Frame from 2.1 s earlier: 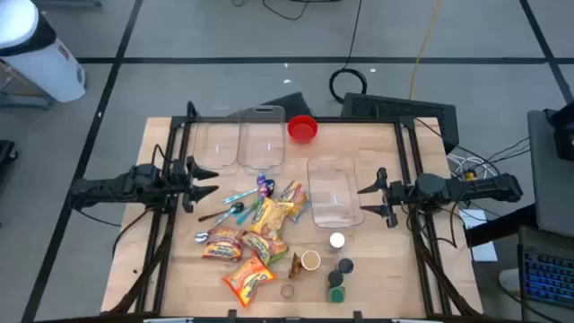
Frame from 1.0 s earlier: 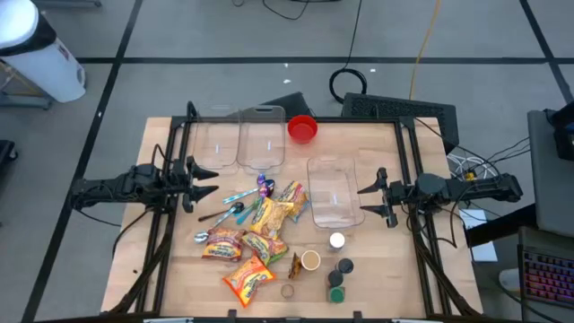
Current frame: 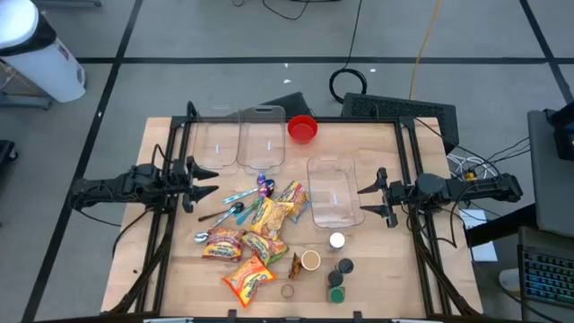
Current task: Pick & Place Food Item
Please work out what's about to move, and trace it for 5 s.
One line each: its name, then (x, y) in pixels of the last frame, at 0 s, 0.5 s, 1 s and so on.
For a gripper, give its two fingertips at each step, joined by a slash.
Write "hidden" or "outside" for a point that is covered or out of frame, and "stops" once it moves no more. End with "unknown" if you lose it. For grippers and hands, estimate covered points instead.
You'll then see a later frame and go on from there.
robot's left gripper: (219, 174)/(219, 187) (219, 174)/(219, 187) (219, 174)/(219, 187) (218, 172)/(219, 186) (216, 168)/(216, 183) (210, 155)/(213, 168) (225, 167)/(226, 179) (244, 206)/(244, 218) (231, 218)/(235, 229) (223, 209)/(229, 220) (224, 209)/(229, 220)

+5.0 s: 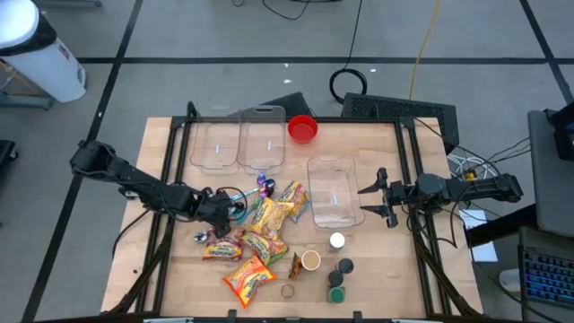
small silver spoon with blue handle: (214, 225) (214, 223) (215, 223) (223, 209) (213, 167) (208, 137) (215, 136) (219, 142) stops
robot's left gripper: (224, 209)/(229, 220) (226, 212)/(228, 215) (231, 213)/(232, 215) (241, 205)/(242, 206) (224, 143)/(225, 144) (206, 120)/(208, 120) (215, 120)/(216, 120) (215, 128)/(218, 128) (213, 128)/(223, 129) (233, 130)/(241, 138) (240, 188)/(244, 199)

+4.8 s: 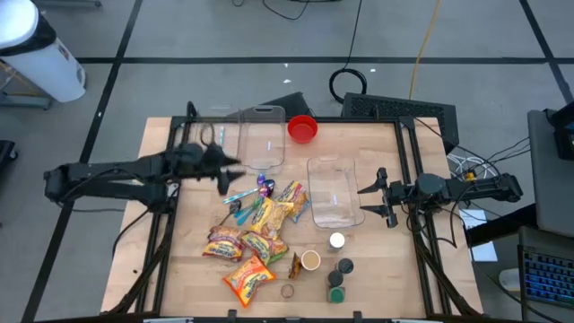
dark brown spoon: (226, 217) (226, 217) (226, 217) (225, 215) (224, 214) (233, 191) (228, 155) (219, 130) (216, 137) (215, 139) (214, 141)
robot's left gripper: (241, 163)/(246, 174) (229, 207)/(234, 218) (218, 209)/(226, 219) (222, 212)/(224, 215) (224, 213)/(225, 214) (237, 196)/(238, 196) (234, 140)/(234, 140) (220, 125)/(220, 125) (216, 133)/(217, 133) (214, 139)/(215, 140) (211, 138)/(220, 140)

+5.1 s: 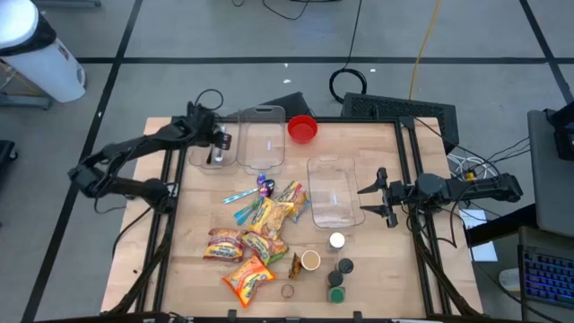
large silver spoon with blue dotted handle: (250, 192) (250, 192) (250, 192) (250, 192) (250, 192) (250, 193) (251, 195) (252, 195) (255, 191) (259, 189) (265, 193)
robot's left gripper: (213, 136)/(222, 138) (233, 143)/(240, 151) (248, 186)/(250, 198) (246, 192)/(248, 204) (243, 190)/(246, 202) (243, 198)/(246, 209) (243, 200)/(246, 207) (245, 200)/(245, 201) (249, 195)/(250, 196) (255, 192)/(256, 194) (258, 200)/(259, 201)

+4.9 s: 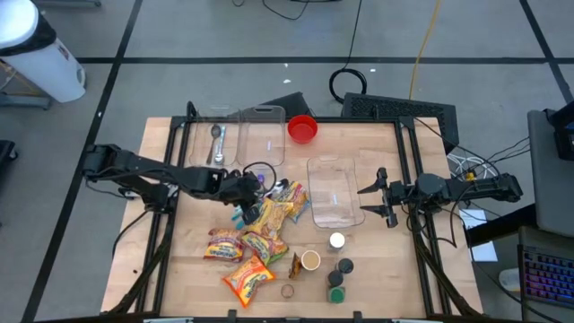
large silver spoon with blue dotted handle: (264, 194) (269, 188) (271, 162) (241, 134) (223, 118) (225, 129) (227, 136) (229, 138) (232, 141) stops
robot's left gripper: (258, 199)/(259, 200) (263, 192)/(264, 194) (263, 165)/(264, 167) (229, 132)/(230, 133) (221, 123)/(222, 124) (226, 132)/(228, 132) (226, 139)/(228, 139) (228, 143)/(230, 143) (229, 146)/(234, 146) (233, 133)/(242, 136) (256, 194)/(254, 208)

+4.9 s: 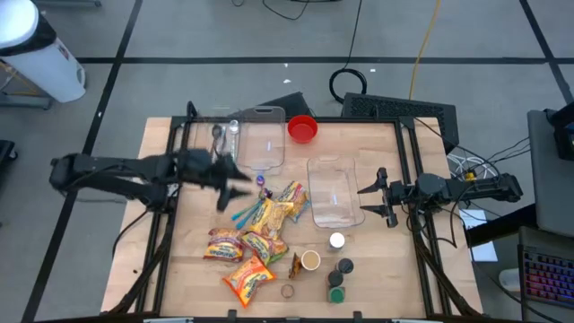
small iridescent purple spoon: (261, 186) (261, 186) (261, 186) (263, 188) (265, 191) (260, 180) (223, 152) (223, 145) (223, 143) (226, 143) (228, 145)
robot's left gripper: (253, 181)/(253, 194) (265, 200)/(264, 214) (263, 190)/(264, 202) (263, 193)/(264, 199) (267, 196)/(267, 197) (260, 183)/(260, 184) (226, 153)/(226, 153) (227, 148)/(227, 148) (227, 142)/(227, 142) stops

